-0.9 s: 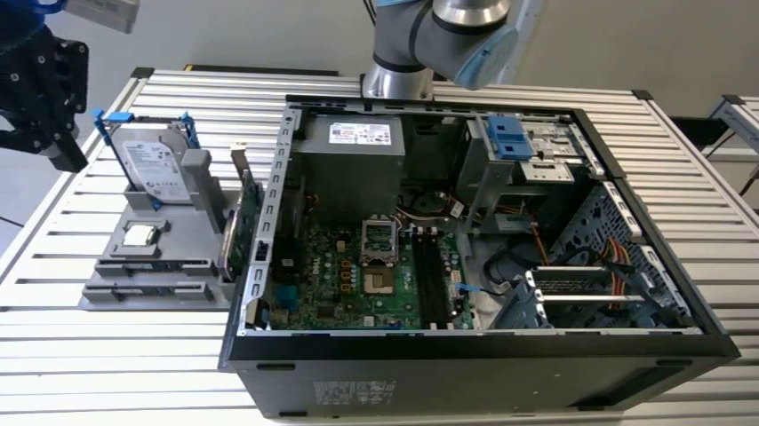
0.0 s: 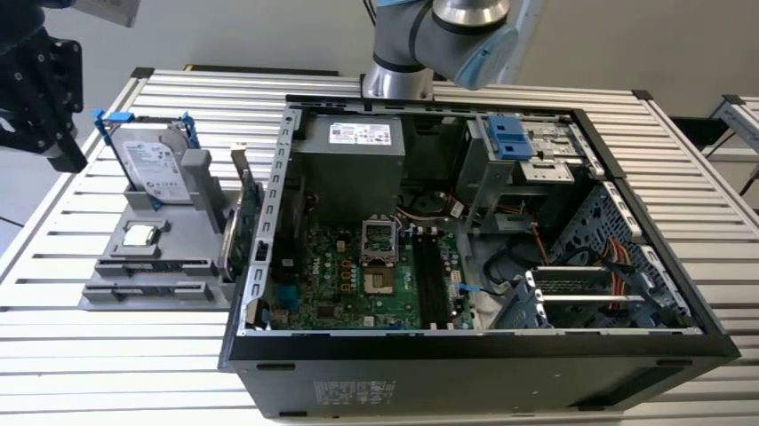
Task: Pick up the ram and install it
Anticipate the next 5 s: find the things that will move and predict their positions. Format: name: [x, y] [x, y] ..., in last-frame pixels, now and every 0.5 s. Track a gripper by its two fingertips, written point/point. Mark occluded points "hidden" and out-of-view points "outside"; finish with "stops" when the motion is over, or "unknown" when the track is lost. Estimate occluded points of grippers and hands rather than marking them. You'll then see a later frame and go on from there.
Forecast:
gripper: [73, 168]/[73, 168] [72, 168]/[72, 168] [72, 168]/[72, 168] [72, 168]/[72, 168] [72, 169]/[72, 169] [74, 169]/[74, 169] [74, 169]/[74, 169] [84, 127]/[47, 193] stops

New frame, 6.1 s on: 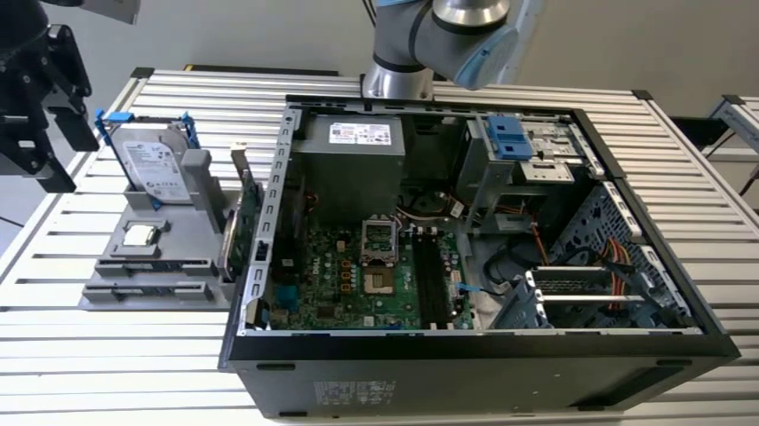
gripper: [88, 130]/[48, 196] [90, 133]/[50, 199] [91, 136]/[52, 202] [93, 139]/[55, 205] [96, 143]/[59, 208] [100, 146]/[63, 211] [104, 149]/[67, 214] [106, 153]/[70, 218] [108, 157]/[72, 222] stops

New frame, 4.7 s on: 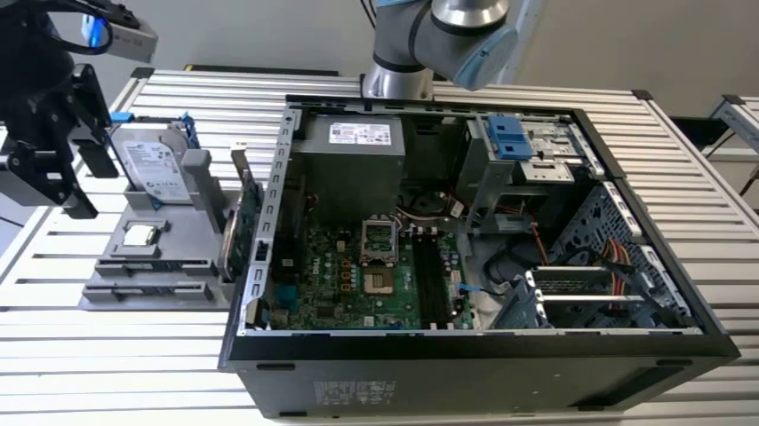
gripper: [108, 158]/[73, 223] [110, 162]/[75, 226] [111, 165]/[77, 230] [113, 169]/[78, 233] [114, 171]/[79, 235] [115, 174]/[81, 238] [117, 177]/[82, 241] [118, 181]/[83, 244] [119, 184]/[84, 247] stops

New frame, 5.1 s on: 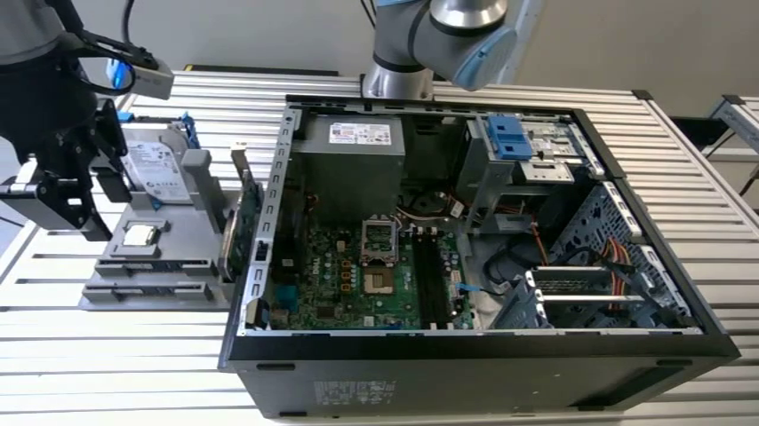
gripper: [123, 184]/[89, 246] [125, 185]/[92, 246] [126, 187]/[94, 248] [127, 189]/[95, 249] [128, 189]/[95, 250] [129, 190]/[96, 251] [130, 192]/[98, 252] [132, 195]/[101, 255] stops

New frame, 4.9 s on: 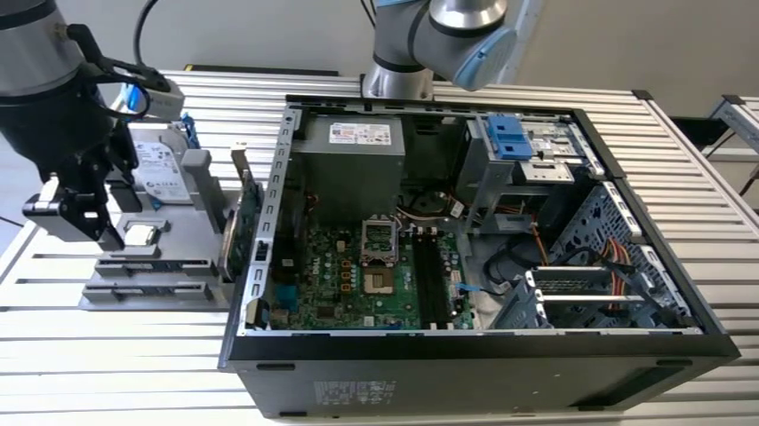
gripper: [135, 195]/[105, 256] [135, 190]/[108, 252] [134, 193]/[106, 255] [133, 195]/[105, 259] [133, 197]/[105, 261] [134, 198]/[106, 262] [134, 199]/[106, 262] [135, 199]/[107, 263] [136, 202]/[109, 266] [137, 205]/[110, 269] [138, 207]/[111, 272]

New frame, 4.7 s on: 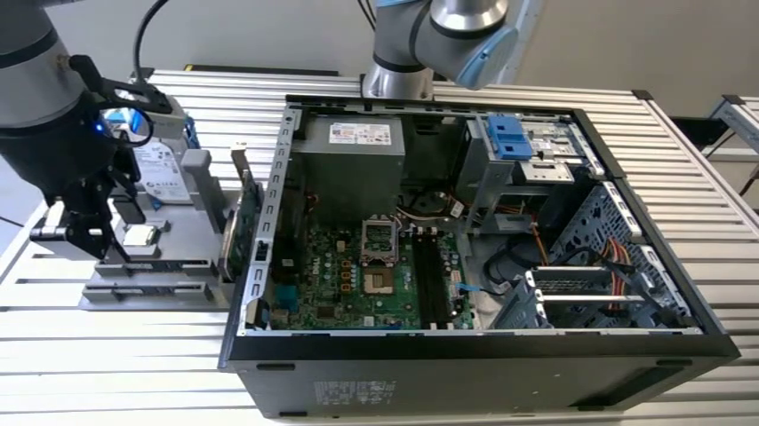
gripper: [137, 206]/[110, 271] [138, 208]/[111, 273] [140, 210]/[112, 274] [141, 211]/[113, 276] [142, 213]/[114, 277] [142, 216]/[115, 280] [144, 218]/[116, 283] [145, 221]/[117, 285] [146, 225]/[119, 289] [147, 229]/[121, 293] [149, 232]/[123, 297]

